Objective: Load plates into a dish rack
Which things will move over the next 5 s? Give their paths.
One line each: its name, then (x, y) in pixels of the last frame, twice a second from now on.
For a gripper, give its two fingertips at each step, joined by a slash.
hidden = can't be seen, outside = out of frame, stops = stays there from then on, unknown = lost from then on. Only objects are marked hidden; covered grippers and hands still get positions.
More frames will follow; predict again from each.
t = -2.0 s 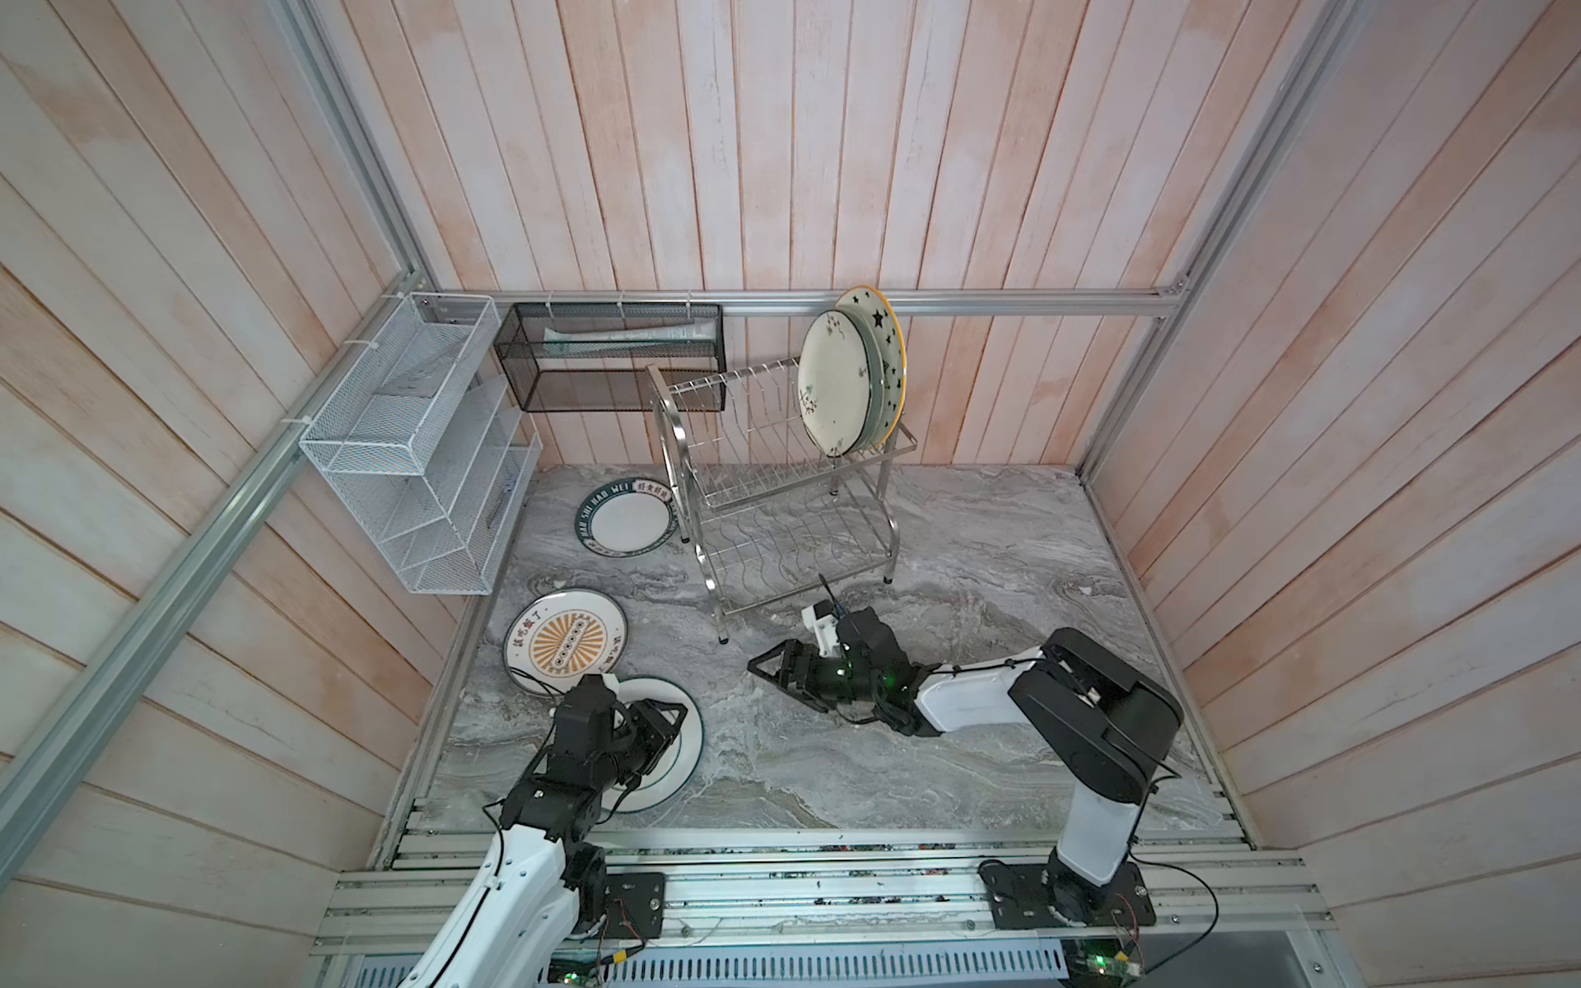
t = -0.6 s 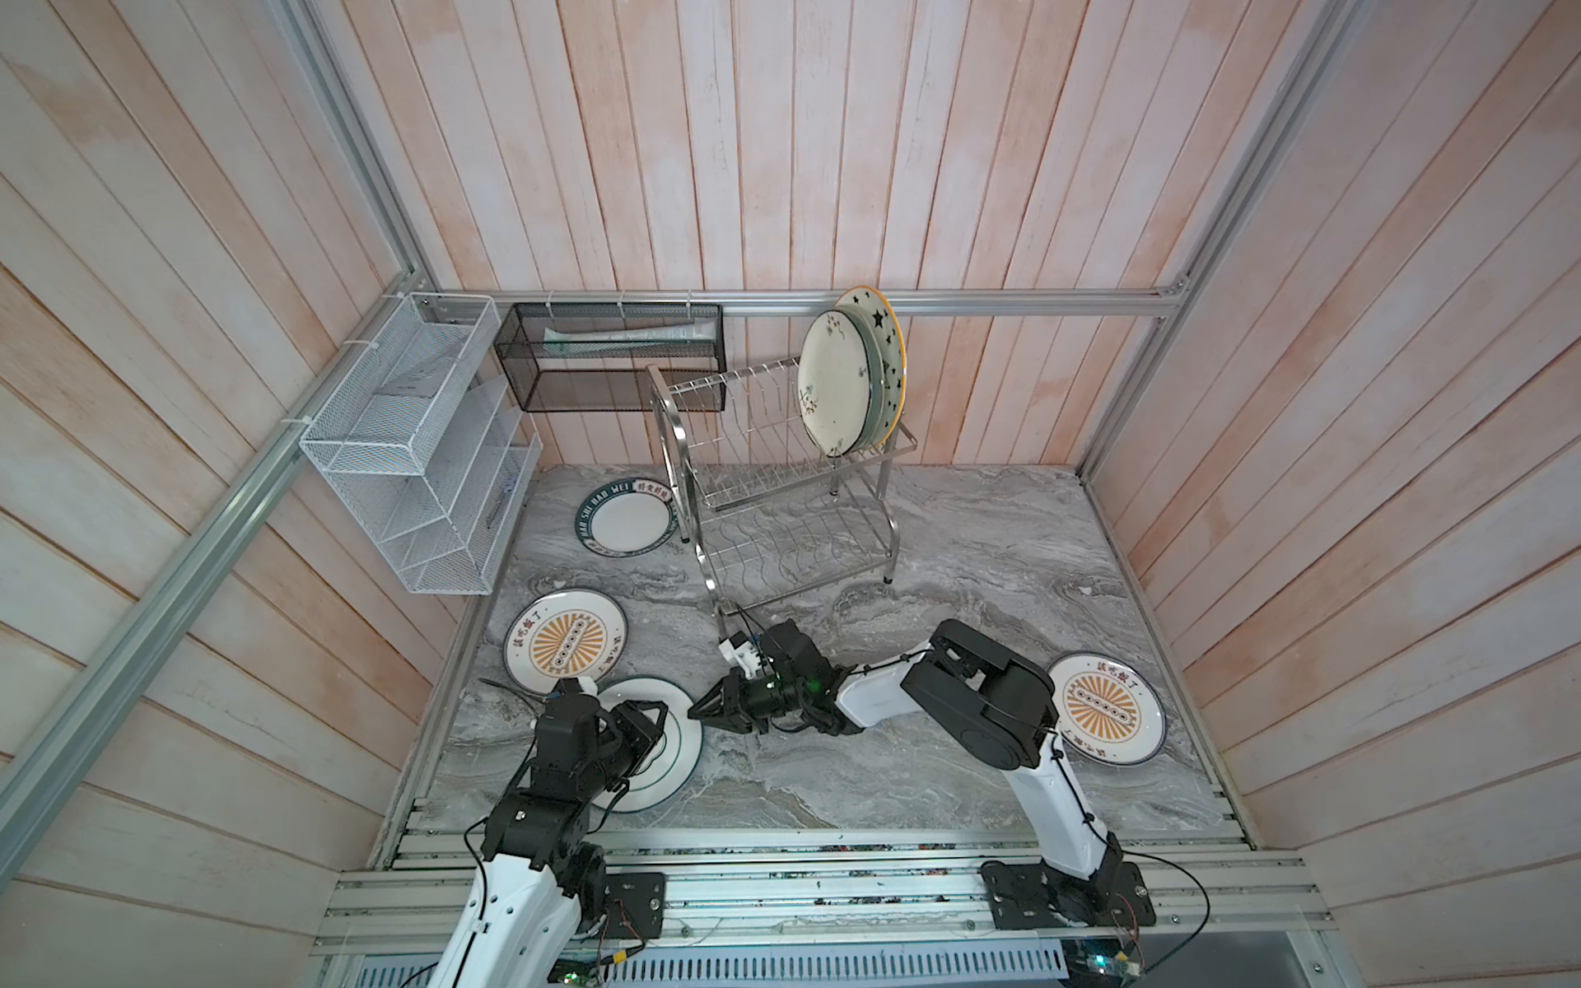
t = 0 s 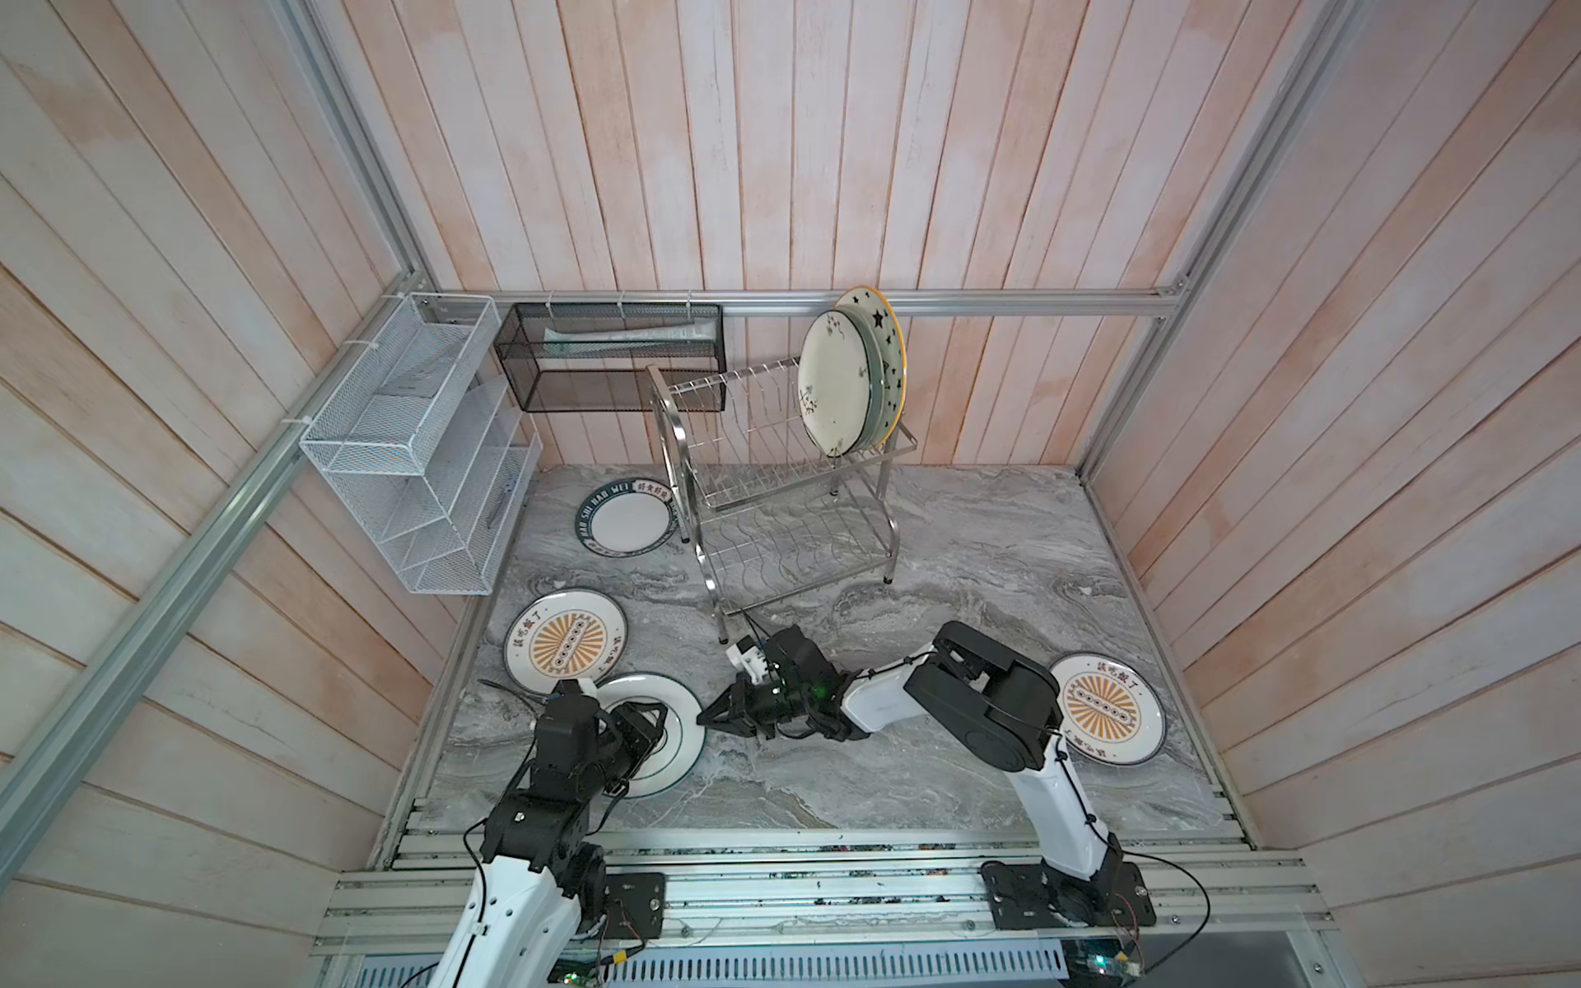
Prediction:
white plate with thin dark rim: (645, 734) (683, 723) (736, 703) (790, 689) (790, 689) (790, 689) (790, 689) (794, 687) (797, 685) (798, 682) (806, 672)
robot's left gripper: (651, 727)/(664, 709) (652, 722)/(665, 703) (660, 711)/(673, 693) (679, 700)/(692, 685) (707, 697)/(724, 684) (717, 707)/(734, 696) (729, 706)/(745, 697) (742, 703)/(755, 696) stops
robot's right gripper: (697, 721)/(700, 723) (735, 714)/(737, 715) (791, 692)/(792, 693) (849, 690)/(852, 692) (852, 682)/(860, 688) (843, 680)/(851, 686) (836, 679)/(844, 685) (829, 680)/(836, 687) stops

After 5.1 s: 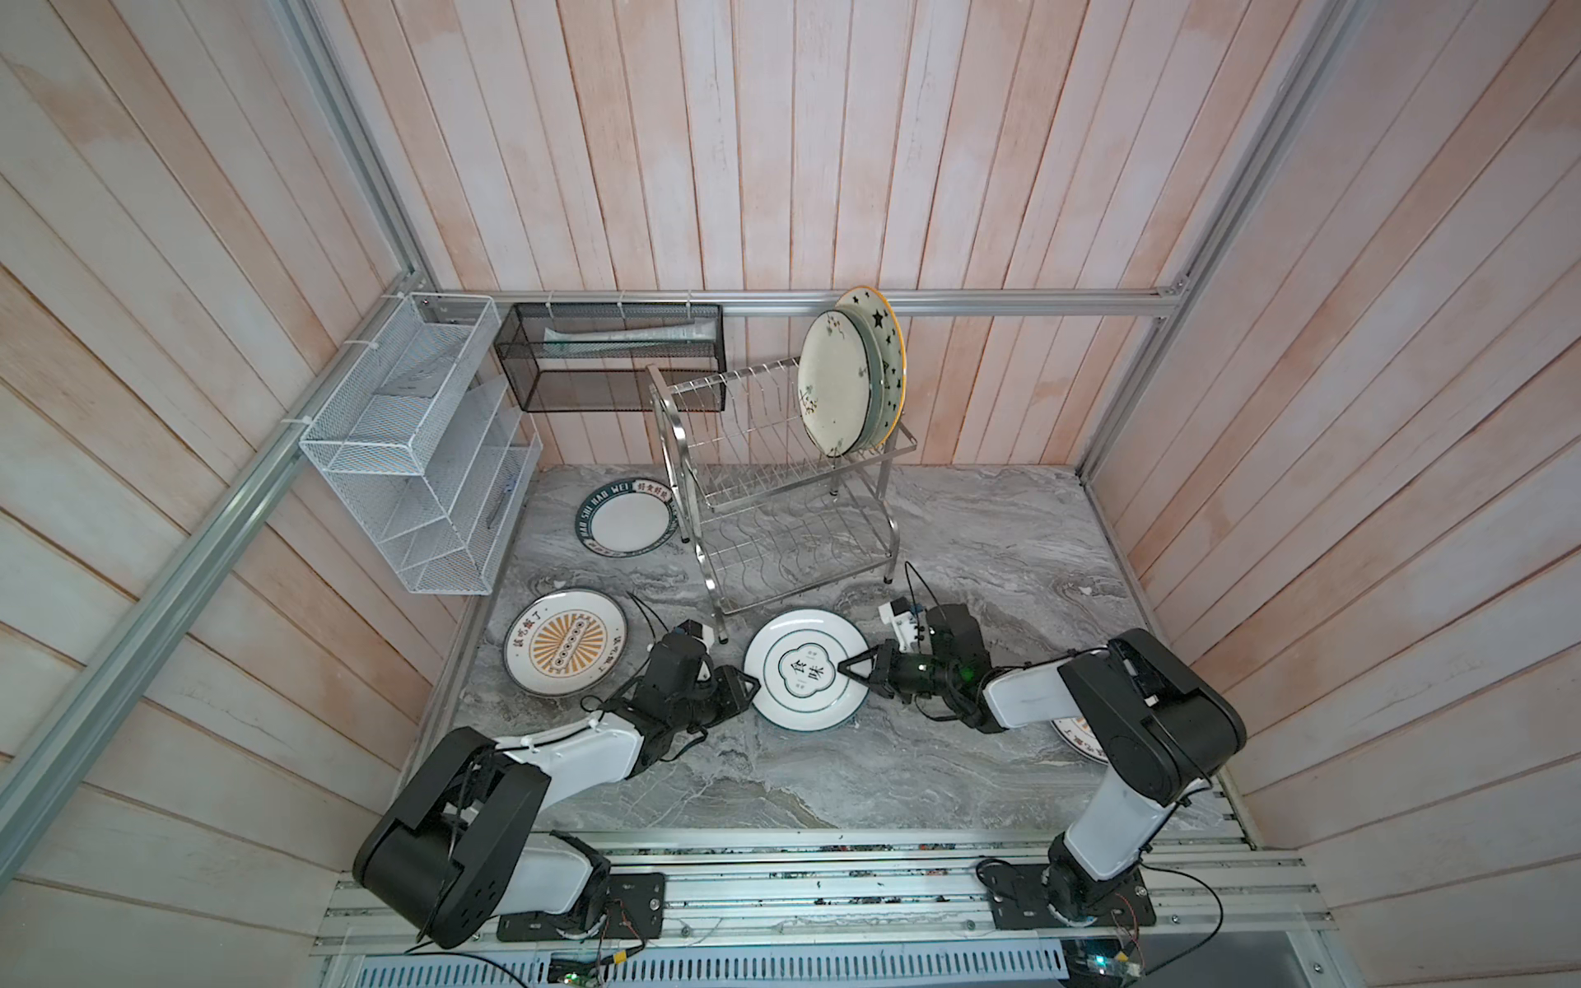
white plate with thin dark rim: (808, 669) (829, 644) (850, 618) (867, 586) (879, 511) (867, 412) (828, 347) (789, 327) (778, 342) (786, 360) (792, 372)
robot's left gripper: (744, 692)/(759, 685) (738, 669)/(753, 662) (748, 657)/(764, 652) (760, 646)/(777, 643) (768, 648)/(785, 647) (768, 645)/(785, 644) (758, 642)/(776, 642) stops
robot's right gripper: (839, 667)/(841, 669) (869, 637)/(871, 638) (893, 611)/(895, 611) (903, 596)/(905, 596) (921, 517)/(923, 516) (919, 413)/(921, 412) (877, 341)/(883, 341) (811, 338)/(817, 337) (805, 352)/(810, 351) (809, 377)/(814, 376) (819, 384)/(825, 383)

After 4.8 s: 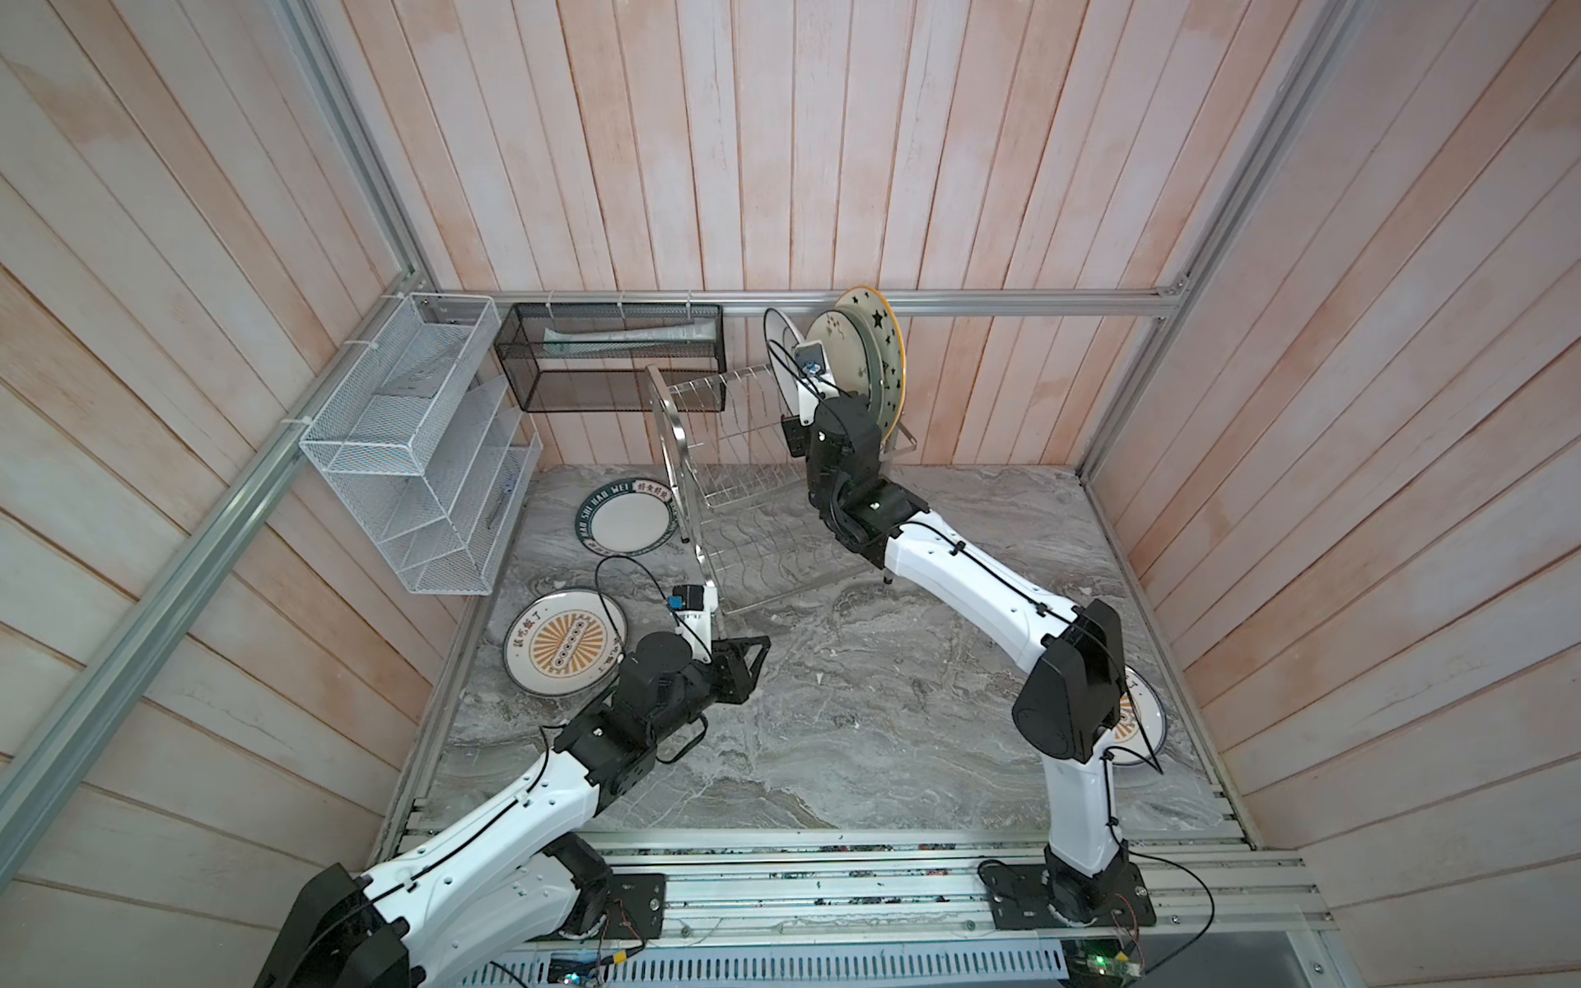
white plate with thin dark rim: (790, 370) (795, 375) (800, 379) (805, 383) (808, 384) (810, 384) stops
robot's left gripper: (749, 641)/(768, 641) (749, 641)/(768, 641) (749, 641)/(768, 641) (750, 642)/(769, 642) (751, 643)/(770, 643) (751, 642)/(770, 643) (750, 642)/(770, 642) (749, 640)/(769, 641) (750, 623)/(772, 625) (761, 599)/(785, 602) (773, 599)/(797, 603)
robot's right gripper: (815, 381)/(820, 380) (823, 387)/(829, 386) (826, 394)/(831, 393) (831, 395)/(837, 394) (832, 395)/(837, 394) (826, 396)/(836, 395) (819, 393)/(841, 389) (811, 381)/(854, 372) (882, 323)/(970, 309) (1007, 377)/(1088, 381) (987, 532)/(1046, 554)

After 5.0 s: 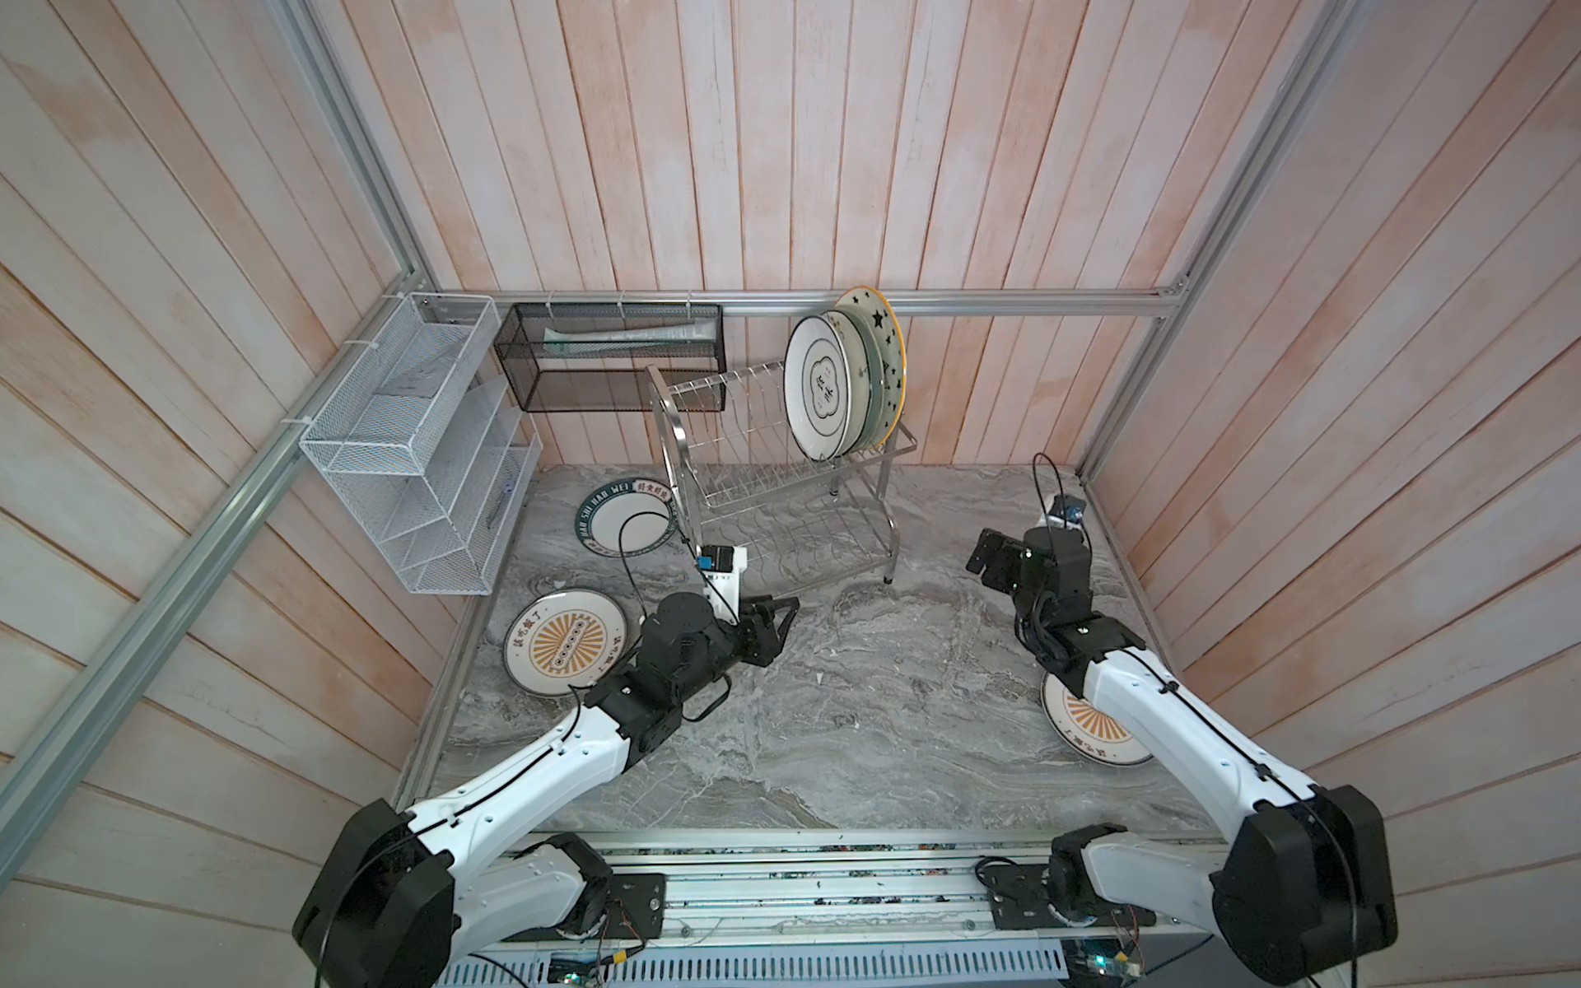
orange sunburst plate: (1104, 706) (1104, 706) (1104, 706) (1092, 700) (1055, 686) (968, 657) (913, 637) stops
robot's left gripper: (773, 599)/(797, 603) (782, 599)/(805, 603) (784, 600)/(807, 604) (787, 597)/(810, 602) (787, 598)/(810, 602) (790, 603)/(813, 607) (787, 606)/(809, 610) (790, 611)/(812, 614) (827, 641)/(847, 641) (852, 654)/(870, 647) (858, 654)/(878, 647)
robot's right gripper: (987, 531)/(1046, 553) (1031, 610)/(1077, 650) (1031, 632)/(1074, 674) (1012, 634)/(1052, 674) (986, 628)/(1021, 664) (890, 625)/(924, 654) (834, 621)/(865, 646) (831, 617)/(866, 639) (887, 583)/(924, 599) (957, 605)/(987, 621) (946, 630)/(968, 645)

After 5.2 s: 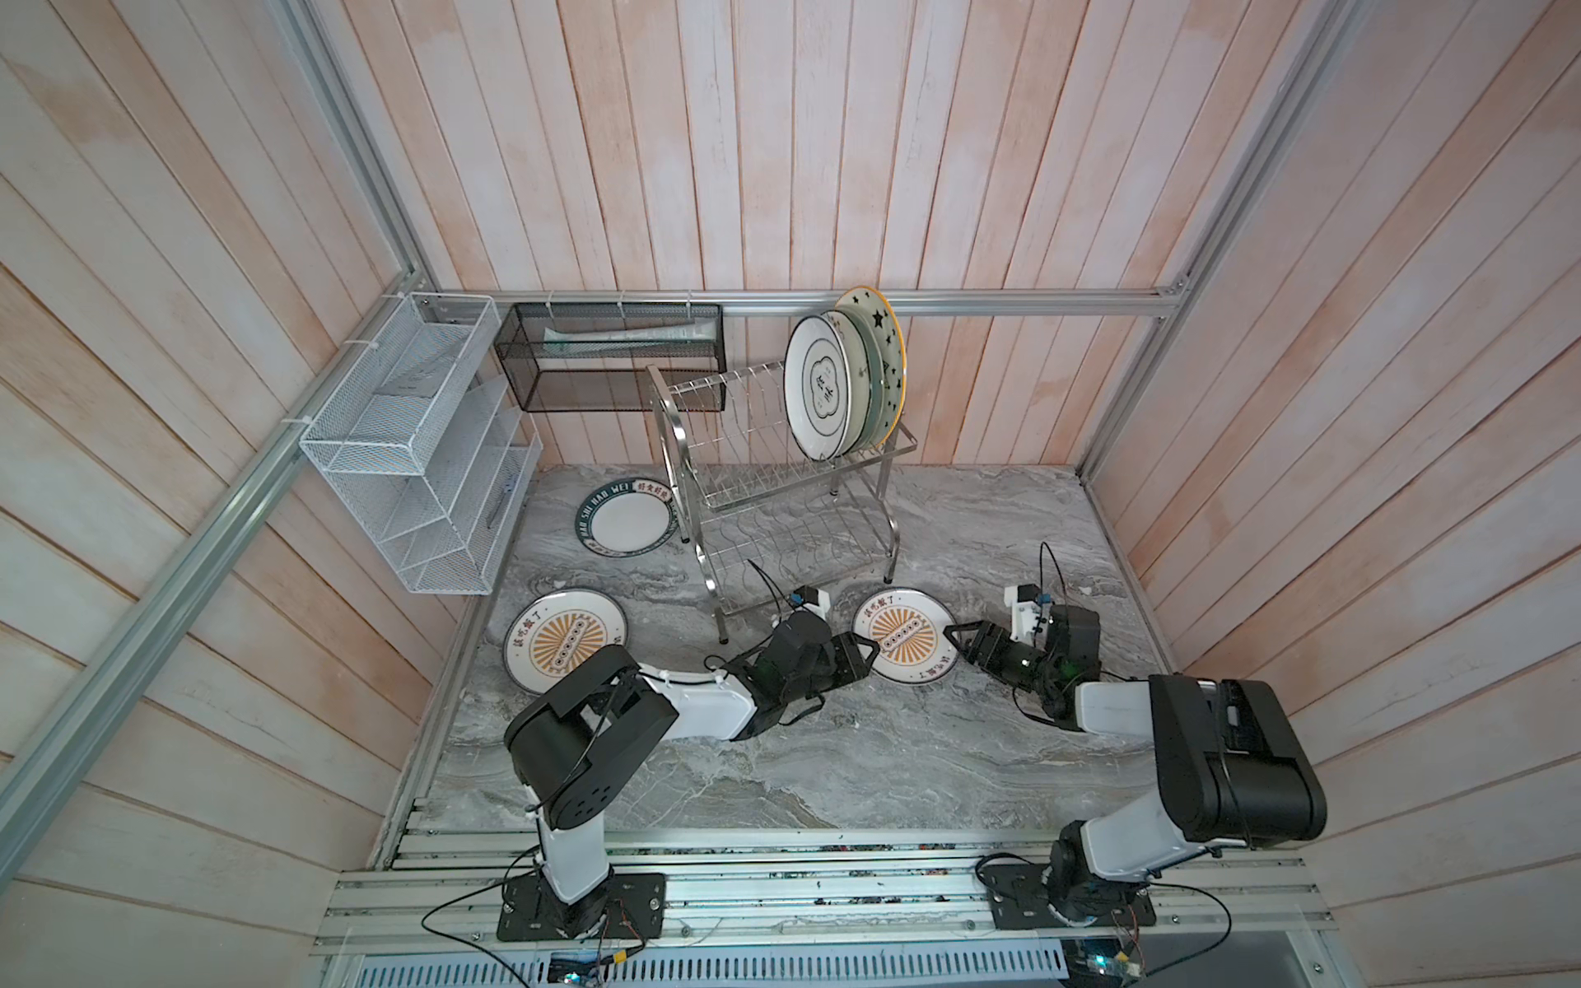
orange sunburst plate: (907, 635) (907, 635) (905, 635) (903, 632) (910, 626) (910, 611) (889, 613) (879, 612) stops
robot's left gripper: (858, 655)/(878, 648) (858, 656)/(878, 648) (859, 656)/(879, 649) (859, 656)/(879, 649) (842, 630)/(863, 625) (830, 621)/(850, 619) (837, 626)/(854, 625) (839, 620)/(847, 619) stops
robot's right gripper: (946, 631)/(965, 644) (945, 636)/(960, 648) (946, 641)/(952, 647) (951, 640)/(953, 642) (961, 629)/(961, 630) (966, 610)/(967, 610) (936, 609)/(937, 609) (929, 606)/(929, 606) (925, 603)/(926, 603) (911, 605)/(914, 605) (902, 606)/(905, 606)

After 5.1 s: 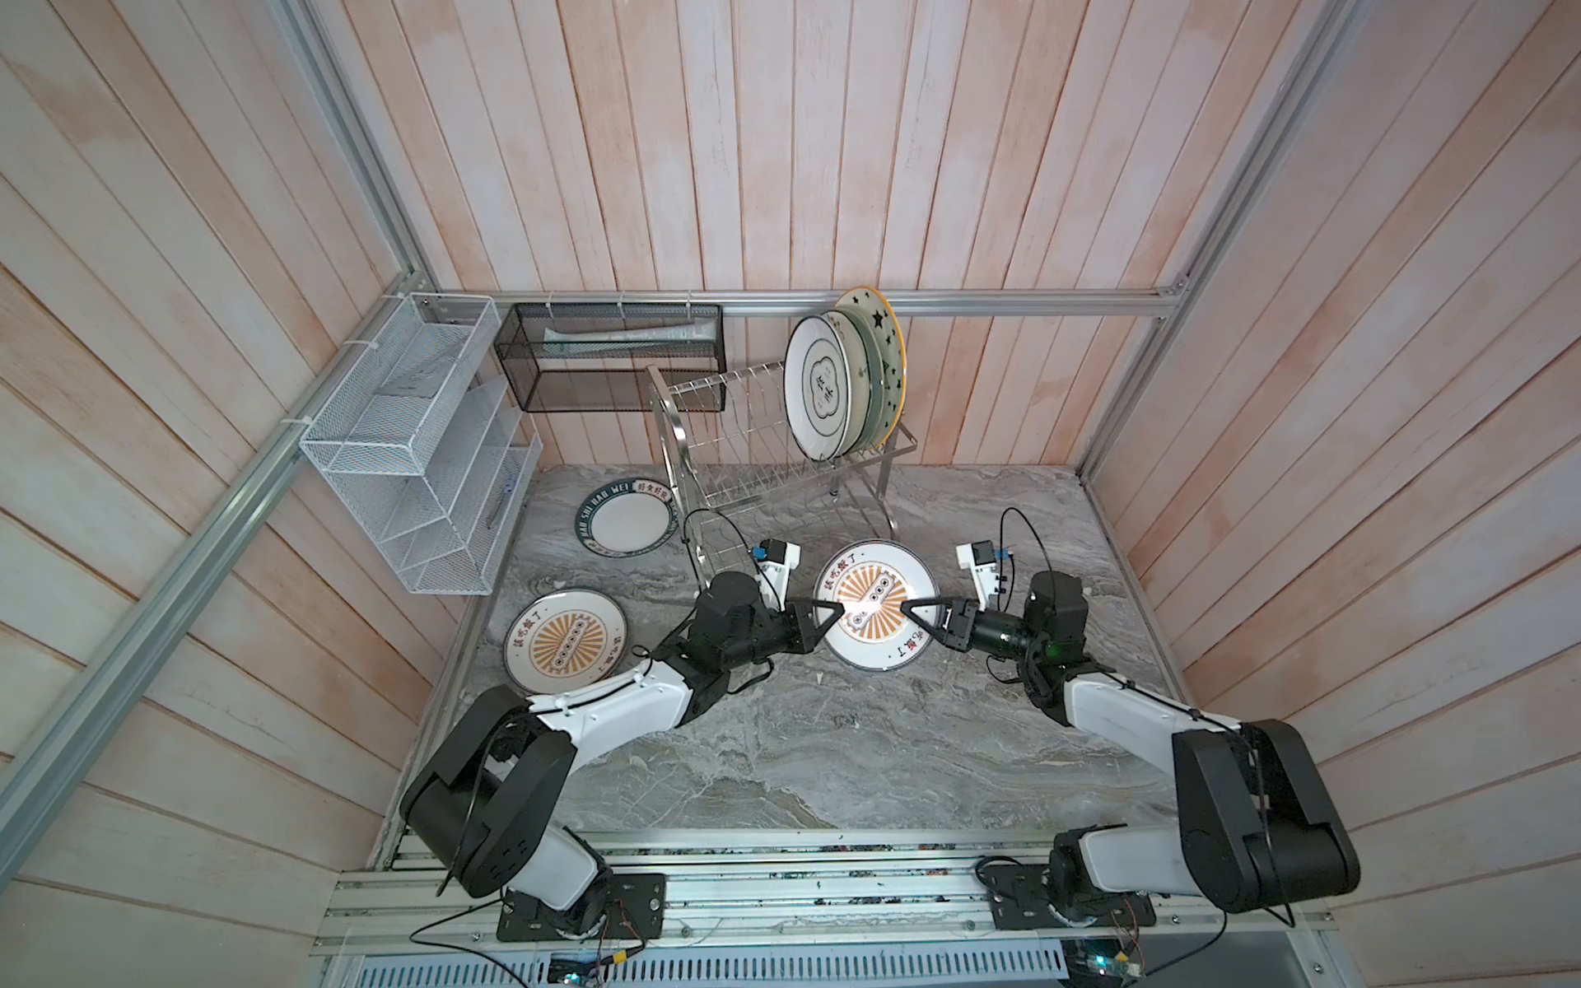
orange sunburst plate: (877, 605) (870, 605) (859, 607) (867, 581) (866, 511) (865, 440) (840, 373) (804, 339) (786, 352) (787, 365) (786, 375)
robot's left gripper: (841, 610)/(843, 610) (836, 609)/(838, 609) (821, 613)/(832, 613) (814, 605)/(833, 605) (788, 598)/(810, 599) (755, 581)/(781, 582) (737, 583)/(763, 585) (738, 589)/(764, 591) (733, 593)/(759, 596) stops
robot's right gripper: (901, 607)/(904, 607) (896, 607)/(898, 606) (886, 610)/(887, 609) (902, 593)/(903, 592) (935, 555)/(936, 554) (939, 473)/(941, 471) (871, 390)/(875, 389) (828, 352)/(833, 351) (806, 363)/(810, 363) (806, 376)/(811, 375) (804, 386)/(808, 385)

